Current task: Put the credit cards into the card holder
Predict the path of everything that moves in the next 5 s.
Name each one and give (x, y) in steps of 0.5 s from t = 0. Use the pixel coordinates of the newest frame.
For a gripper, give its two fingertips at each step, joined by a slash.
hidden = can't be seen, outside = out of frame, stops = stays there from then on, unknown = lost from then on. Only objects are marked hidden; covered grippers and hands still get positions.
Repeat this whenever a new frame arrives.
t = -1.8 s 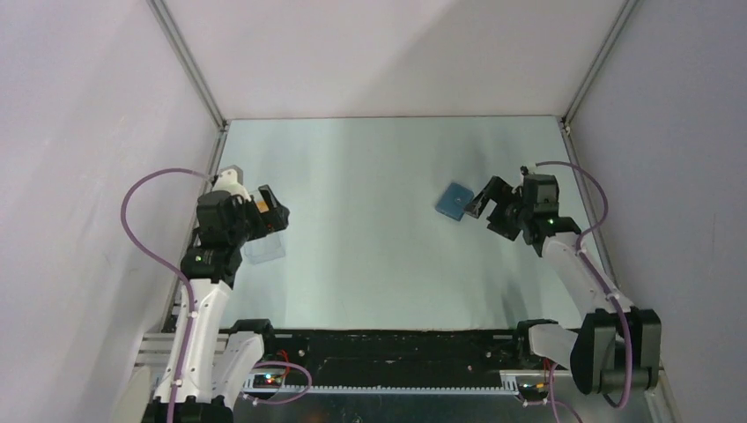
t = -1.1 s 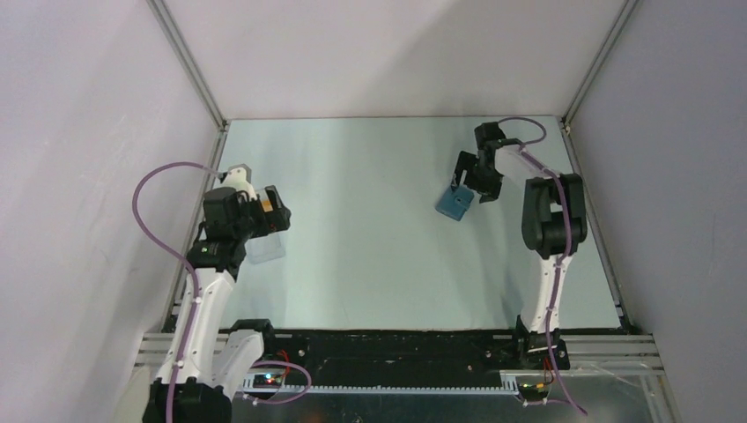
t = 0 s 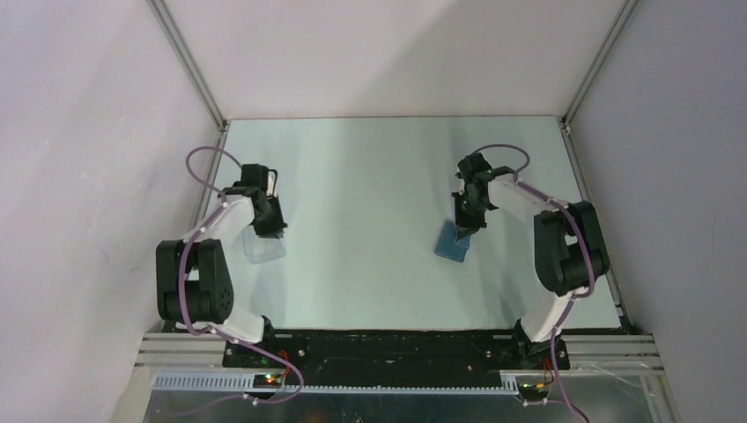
blue card holder: (453, 241) (453, 241) (453, 241) (453, 241) (447, 239) (433, 244) (425, 247) (427, 246) (433, 243) stops
clear plastic tray: (263, 229) (321, 204) (343, 204) stops
orange credit cards: hidden (334, 187) (351, 187) stops
robot's left gripper: (281, 236)/(281, 236) (335, 216)/(335, 216) (340, 206)/(364, 209) (388, 230)/(407, 229) (421, 231)/(435, 228) (412, 243)/(421, 241) (412, 245)/(412, 245) (414, 245)/(414, 245) (420, 243)/(420, 243) stops
robot's right gripper: (458, 236)/(458, 237) (463, 244)/(469, 245) (453, 243)/(478, 248) (455, 240)/(473, 247) (454, 237)/(466, 243) (430, 245)/(442, 247) (421, 251)/(446, 248) (430, 245)/(445, 241) (441, 239)/(445, 238) (476, 228)/(476, 228) (459, 224)/(466, 225)

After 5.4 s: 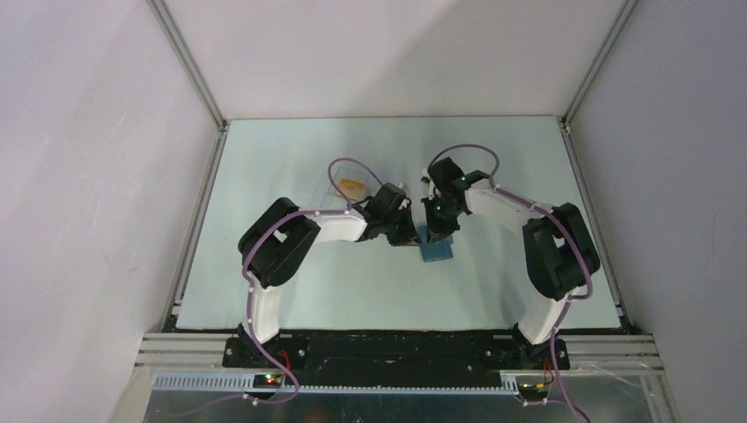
blue card holder: (437, 241) (436, 241) (435, 242) (427, 243) (422, 243) (420, 243) (416, 244) (408, 246) (404, 247) (397, 246) (388, 245)
robot's left gripper: (419, 243)/(419, 243) (419, 243)/(419, 243) (414, 244)/(422, 243) (409, 247)/(422, 246) (396, 247)/(412, 246) (396, 249)/(408, 247) (400, 250)/(412, 247) (387, 233)/(401, 231) (384, 240)/(394, 239) (370, 234)/(384, 232) (362, 235)/(378, 233)
robot's right gripper: (430, 241)/(430, 241) (455, 237)/(455, 237) (460, 238)/(460, 238) (449, 244)/(449, 244) (440, 242)/(440, 242) (432, 243)/(432, 243) (419, 237)/(419, 237) (398, 242)/(398, 242) (397, 248)/(397, 248) (388, 243)/(388, 243) (376, 238)/(376, 238)

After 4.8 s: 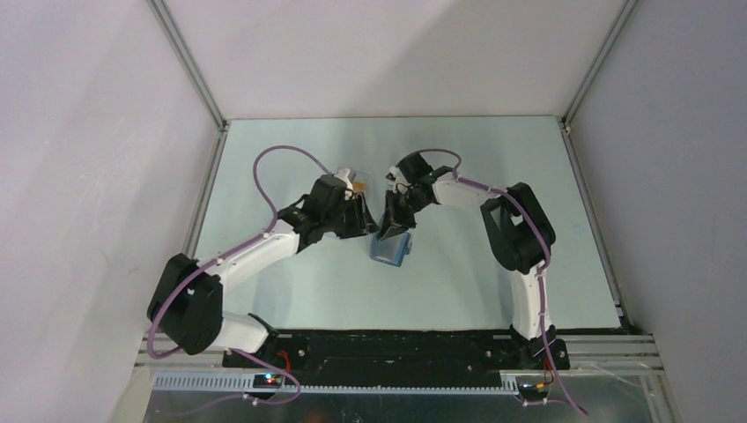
robot's left gripper: (366, 230)/(378, 229) (362, 242)/(369, 241) (365, 247)/(365, 247) (371, 257)/(371, 257) (372, 258)/(372, 258) (373, 257)/(373, 257) (374, 258)/(374, 258) (374, 259)/(374, 259) (374, 260)/(374, 260) (375, 260)/(375, 260) (366, 270)/(381, 263)
robot's right gripper: (380, 239)/(380, 239) (377, 241)/(377, 241) (395, 248)/(399, 249) (399, 239)/(411, 245) (400, 243)/(412, 248) (400, 247)/(406, 250) (398, 247)/(413, 252) (402, 249)/(410, 251) (403, 254)/(411, 255) (393, 251)/(397, 253) (377, 248)/(380, 250)

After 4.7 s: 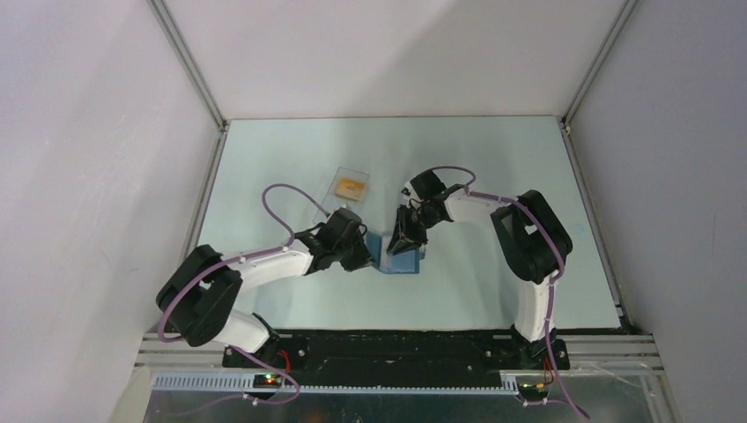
blue card holder: (393, 254) (387, 255) (381, 257) (378, 261) (380, 260) (383, 257) (385, 256) (382, 261) stops
robot's left gripper: (375, 261)/(375, 261) (367, 269)/(382, 262) (359, 264)/(374, 258) (355, 257)/(357, 256) (361, 265)/(361, 265) (359, 265)/(359, 265) (351, 269)/(351, 269) (360, 254)/(361, 254) (371, 259)/(371, 259) stops
robot's right gripper: (389, 251)/(392, 253) (372, 245)/(376, 247) (361, 253)/(364, 254) (362, 265)/(367, 266) (368, 258)/(379, 262) (375, 254)/(388, 257) (380, 253)/(389, 255) (378, 265)/(381, 265) (383, 261)/(385, 261) (390, 259)/(391, 259) (391, 274)/(392, 274)

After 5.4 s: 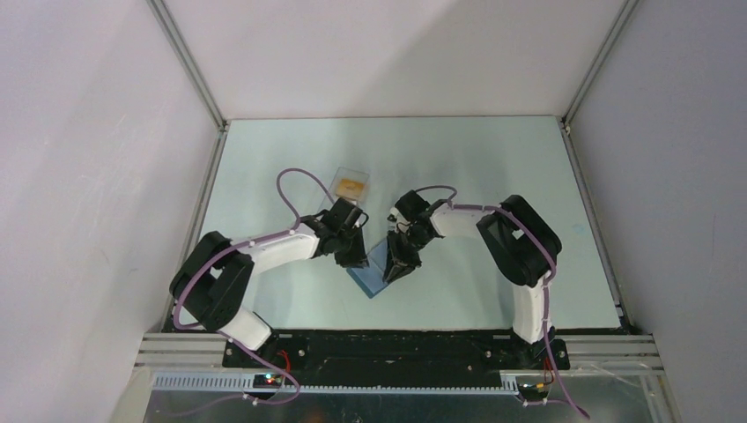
blue card holder: (381, 266) (384, 263) (387, 261) (388, 261) (402, 265) (419, 285) (427, 293) stops
clear plastic tray: (343, 204) (343, 204) (343, 204) (343, 204) (343, 204) (343, 204) (343, 204) (343, 204) (347, 207) (369, 213) (388, 220)
orange credit cards: (351, 187) (351, 187) (351, 187) (351, 187) (351, 187) (351, 187) (351, 187) hidden hidden hidden (406, 208)
robot's left gripper: (364, 265)/(367, 264) (364, 267)/(364, 267) (364, 270)/(364, 270) (365, 270)/(365, 270) (366, 259)/(375, 258) (370, 252)/(389, 252) (355, 237)/(378, 235) (340, 204)/(363, 202) (350, 219)/(355, 219) (372, 231)/(372, 231) (376, 237)/(380, 242)
robot's right gripper: (385, 280)/(388, 280) (379, 240)/(393, 241) (376, 239)/(378, 239) (364, 242)/(365, 242) (393, 243)/(393, 243) (413, 263)/(414, 263) (432, 269)/(435, 270) (438, 253)/(446, 255) (441, 245)/(452, 248) (442, 242)/(452, 245) (436, 227)/(455, 234)

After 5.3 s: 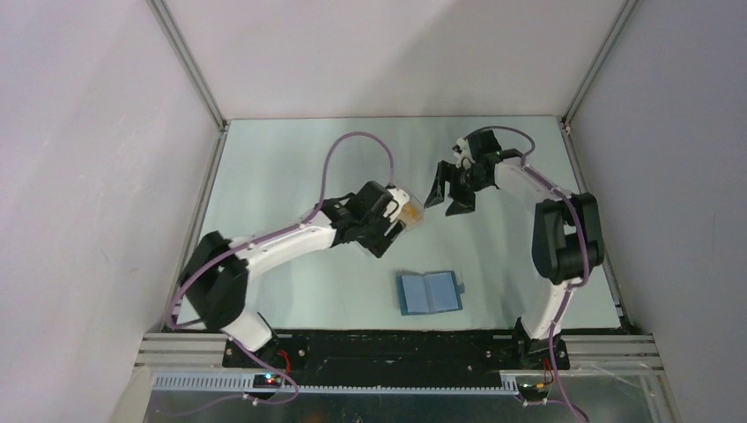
clear plastic tray: (388, 222) (383, 223) (371, 231) stops
orange credit cards: (407, 211) (403, 214) (396, 232) stops
robot's left gripper: (365, 229)/(384, 246) (370, 218)/(392, 220) (363, 230)/(382, 227) (378, 231)/(388, 228) (381, 234)/(387, 232) (382, 234)/(386, 233) (384, 233)/(384, 233) (386, 229)/(386, 229) (394, 227)/(395, 227) (395, 229)/(396, 229) (389, 222)/(389, 222)
robot's right gripper: (427, 206)/(446, 213) (410, 205)/(416, 206) (401, 239)/(409, 241) (402, 227)/(410, 229) (403, 228)/(405, 229) (403, 229)/(405, 229) (403, 230)/(405, 231) (403, 230)/(405, 231) (402, 231)/(404, 232) (400, 231)/(406, 232) (400, 218)/(415, 222)

